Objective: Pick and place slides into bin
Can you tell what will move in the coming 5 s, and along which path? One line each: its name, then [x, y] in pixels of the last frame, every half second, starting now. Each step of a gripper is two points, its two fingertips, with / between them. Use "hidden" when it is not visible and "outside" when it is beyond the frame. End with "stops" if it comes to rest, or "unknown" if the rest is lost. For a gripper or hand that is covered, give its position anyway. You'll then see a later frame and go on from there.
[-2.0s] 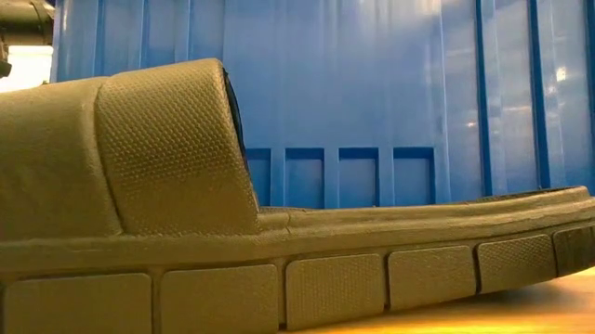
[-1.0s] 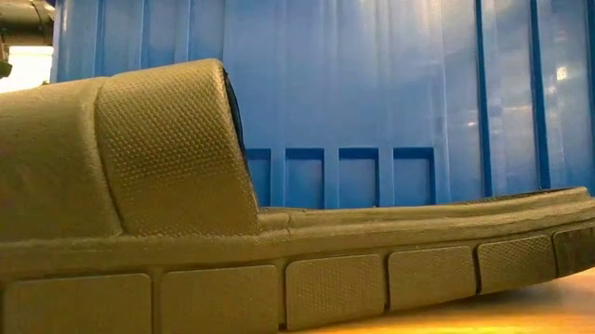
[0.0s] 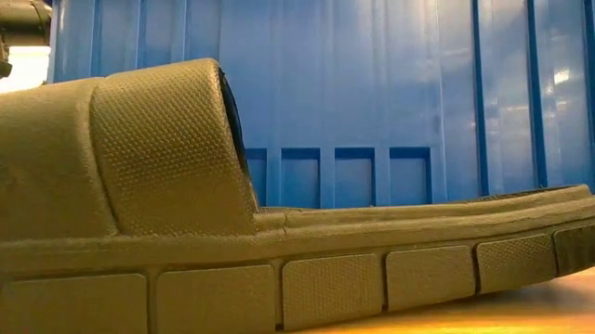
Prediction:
olive slide sandal: hidden hidden hidden [569, 276] [558, 272] [554, 260] [553, 262] [544, 271] hidden hidden hidden
blue plastic bin: [326, 124] [326, 124] [326, 124] [326, 124] [326, 124] [326, 124] [326, 124] [326, 124] [326, 124] [319, 101] [318, 98]

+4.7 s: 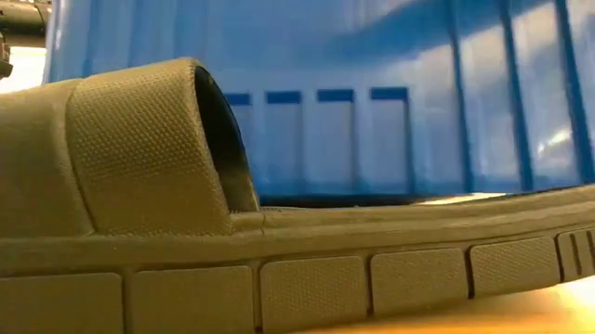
blue plastic bin: [316, 89] [319, 104] [322, 118] [324, 124] stops

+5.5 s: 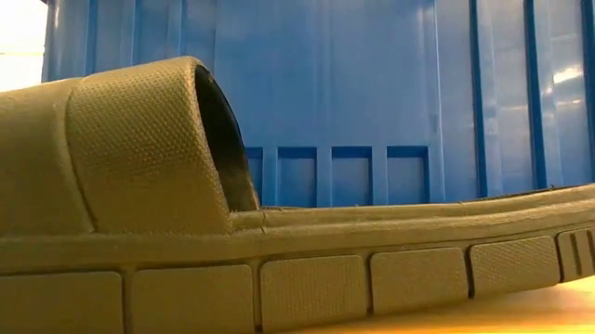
olive slide sandal: hidden hidden hidden hidden hidden hidden hidden [9, 28] [15, 33] [20, 43] [23, 50]

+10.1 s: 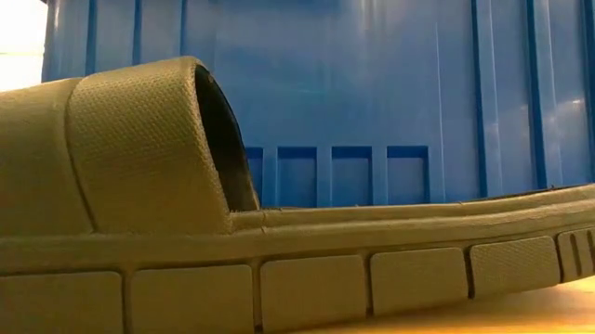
olive slide sandal: [223, 217] [223, 217] [223, 217] [223, 217] [223, 217] [223, 217] [223, 217] [229, 218] [244, 214] hidden hidden
left gripper: outside outside outside outside outside outside [73, 36]/[0, 68] [88, 107]/[12, 150] [144, 88]/[60, 139] outside outside

